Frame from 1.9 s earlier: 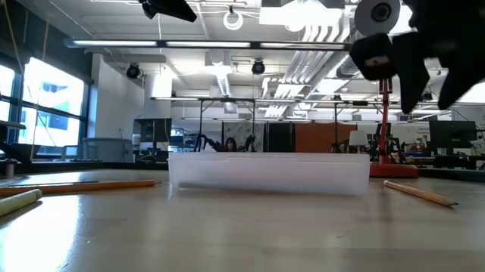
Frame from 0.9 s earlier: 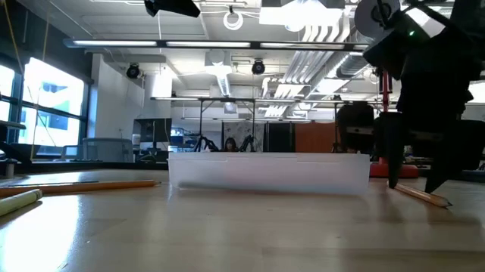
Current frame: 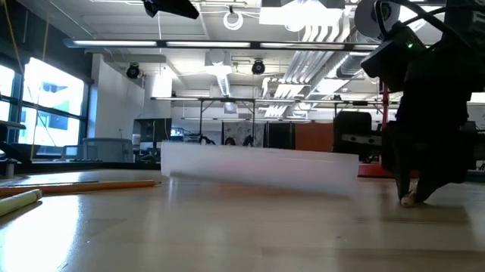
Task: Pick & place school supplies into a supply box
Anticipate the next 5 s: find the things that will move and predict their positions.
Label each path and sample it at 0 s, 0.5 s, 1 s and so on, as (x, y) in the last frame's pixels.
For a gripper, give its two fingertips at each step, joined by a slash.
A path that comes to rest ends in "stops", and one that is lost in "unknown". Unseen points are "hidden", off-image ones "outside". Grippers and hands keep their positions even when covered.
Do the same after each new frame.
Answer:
translucent white supply box: (260, 167) (274, 173) stops
orange pencil: (411, 193) (388, 151) (288, 97) (265, 144) hidden hidden hidden hidden hidden hidden hidden
orange pencil: (79, 187) (79, 187) (79, 187) (79, 187) (79, 187) (79, 187) (79, 187) (80, 187) (82, 187) (84, 187) (91, 152)
robot's left gripper: (199, 15)/(199, 14) (199, 14)/(199, 13) (200, 13)/(200, 12) (187, 28)/(187, 25) (130, 42)/(129, 40) (82, 99)/(82, 95) (111, 145)/(112, 143) (137, 177)/(140, 177) (144, 195)/(147, 195) (157, 210)/(160, 211) (154, 169)/(155, 169)
robot's right gripper: (423, 231)/(421, 230) (403, 136)/(402, 136) (240, 92)/(240, 92) (228, 150)/(228, 150) (236, 158)/(237, 157) (235, 158)/(237, 156) (230, 153)/(232, 151) (229, 151)/(231, 150) (229, 152)/(231, 150) (229, 152)/(231, 150) (227, 141)/(229, 141)

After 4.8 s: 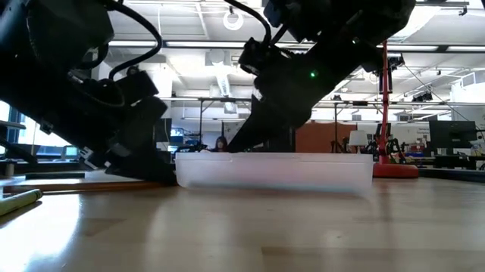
orange pencil: (86, 187) (100, 101) (165, 73) (244, 102) hidden hidden hidden hidden hidden hidden hidden
robot's left gripper: (159, 200)/(160, 200) (162, 104)/(164, 103) (225, 65)/(225, 63) (298, 92)/(299, 90) (321, 122)/(326, 116) (282, 56)/(284, 53) (137, 44)/(140, 41) (80, 124)/(82, 125) (71, 155)/(74, 157) (55, 166)/(59, 169) (62, 174)/(66, 177)
robot's right gripper: (228, 153)/(230, 152) (241, 87)/(242, 89) (262, 66)/(262, 70) (337, 55)/(330, 66) (374, 33)/(362, 47) (364, 30)/(353, 44) (339, 35)/(332, 46) (326, 34)/(319, 43) (306, 38)/(301, 46) (306, 38)/(301, 45) (313, 34)/(307, 43)

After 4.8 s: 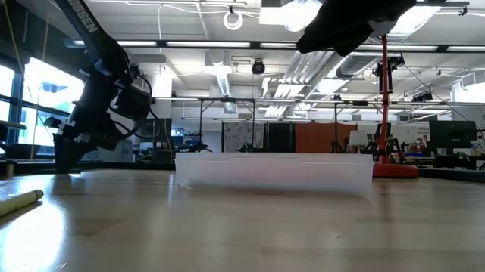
translucent white supply box: (274, 173) (274, 173) (274, 173) (274, 173) (275, 173) (276, 173) (277, 173) (277, 173) (277, 173) (290, 173) (308, 173)
dark green crayon: (57, 172) (64, 172) (97, 166) (143, 175) hidden hidden hidden hidden hidden hidden hidden
robot's left gripper: (61, 175)/(65, 178) (73, 176)/(77, 177) (108, 164)/(109, 164) (183, 118)/(184, 117) (187, 149)/(192, 148) (191, 184)/(197, 184) (199, 171)/(202, 170) (202, 168)/(205, 167) (195, 172)/(202, 170) (197, 184)/(210, 181) (211, 165)/(223, 160)

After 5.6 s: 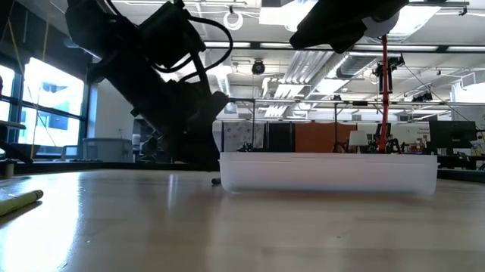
dark green crayon: (224, 181) (218, 181) (213, 180) (211, 180) (211, 180) (211, 180) (211, 180) (210, 163) (256, 138) (303, 132) (322, 138)
robot's left gripper: (213, 170)/(224, 166) (213, 172)/(224, 168) (216, 187)/(227, 188) (200, 201)/(210, 204) (196, 205)/(205, 207) (201, 201)/(211, 203) (201, 205)/(211, 206) (209, 182)/(211, 182) (257, 129)/(260, 127) (330, 139)/(339, 135) (330, 122)/(339, 118)
robot's right gripper: (300, 33)/(296, 41) (301, 33)/(296, 41) (300, 30)/(296, 38) (301, 31)/(296, 39) (302, 32)/(297, 40) (302, 32)/(297, 40) (310, 25)/(303, 34) (310, 23)/(302, 32) (310, 23)/(303, 32) outside/(466, 90) outside

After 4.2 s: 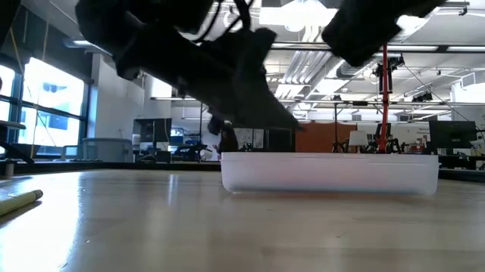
dark green crayon: (288, 128) (312, 135) hidden hidden hidden hidden hidden hidden hidden hidden hidden
robot's left gripper: (293, 128)/(296, 126) (328, 150)/(338, 147) (328, 106)/(336, 102) (350, 71)/(355, 65) (363, 40)/(367, 37) (359, 51)/(363, 48) outside outside (289, 9)/(291, 4) (288, 10)/(291, 5) (293, 2)/outside
robot's right gripper: (351, 33)/(340, 46) outside outside outside outside outside (438, 112)/(436, 112) (311, 128)/(310, 128) (322, 118)/(314, 119) outside outside

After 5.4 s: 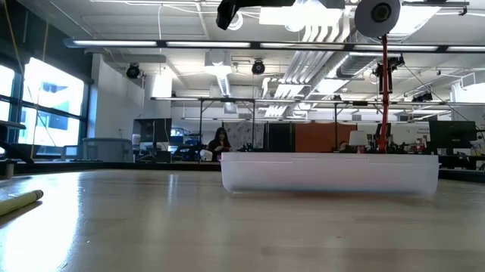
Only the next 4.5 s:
robot's left gripper: outside (293, 2)/outside outside outside outside stops
robot's right gripper: outside outside (397, 83)/(395, 82) (318, 156)/(316, 155) (333, 106)/(324, 101) outside outside outside outside outside

